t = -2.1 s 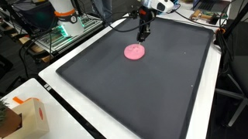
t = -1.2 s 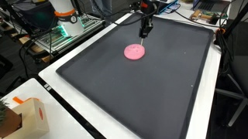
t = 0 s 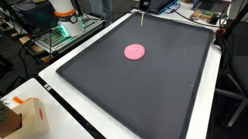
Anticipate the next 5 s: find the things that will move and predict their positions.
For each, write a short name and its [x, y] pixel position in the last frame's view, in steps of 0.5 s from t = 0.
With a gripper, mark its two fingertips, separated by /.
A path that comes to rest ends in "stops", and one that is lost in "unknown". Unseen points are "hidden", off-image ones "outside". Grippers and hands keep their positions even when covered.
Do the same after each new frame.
thin wooden stick: [142, 19] [143, 11] [143, 10] [142, 10] [140, 10] hidden hidden hidden hidden hidden hidden
gripper: [144, 11]/[143, 10] [144, 2]/[144, 2] [144, 2]/[143, 2] [144, 2]/[143, 2] [140, 3]/[140, 2] [137, 9]/[137, 6] [137, 17]/[138, 14] [136, 31]/[137, 28] [135, 44]/[136, 42] [132, 53]/[133, 50] [130, 58]/[131, 55]

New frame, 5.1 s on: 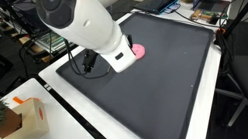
gripper: [130, 58]/[130, 56] [130, 58]/[130, 56] [131, 57]/[131, 55] [135, 52]/[135, 50] [140, 41]/[141, 39] [142, 29]/[143, 26] [143, 24]/[144, 22] [144, 22]/[145, 21] stops

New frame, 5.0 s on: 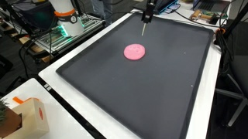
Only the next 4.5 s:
thin wooden stick: [144, 29] [144, 32] [145, 35] [144, 38] [144, 39] [145, 39] [146, 38] [146, 37] [146, 34] [146, 32]
gripper: [145, 23]/[146, 22] [149, 25]/[149, 24] [149, 29]/[149, 29] [147, 32]/[147, 32] [146, 34]/[147, 34] [148, 33]/[148, 34] [148, 32]/[149, 33] [149, 30]/[149, 30] [148, 28]/[148, 28] [148, 26]/[148, 25]

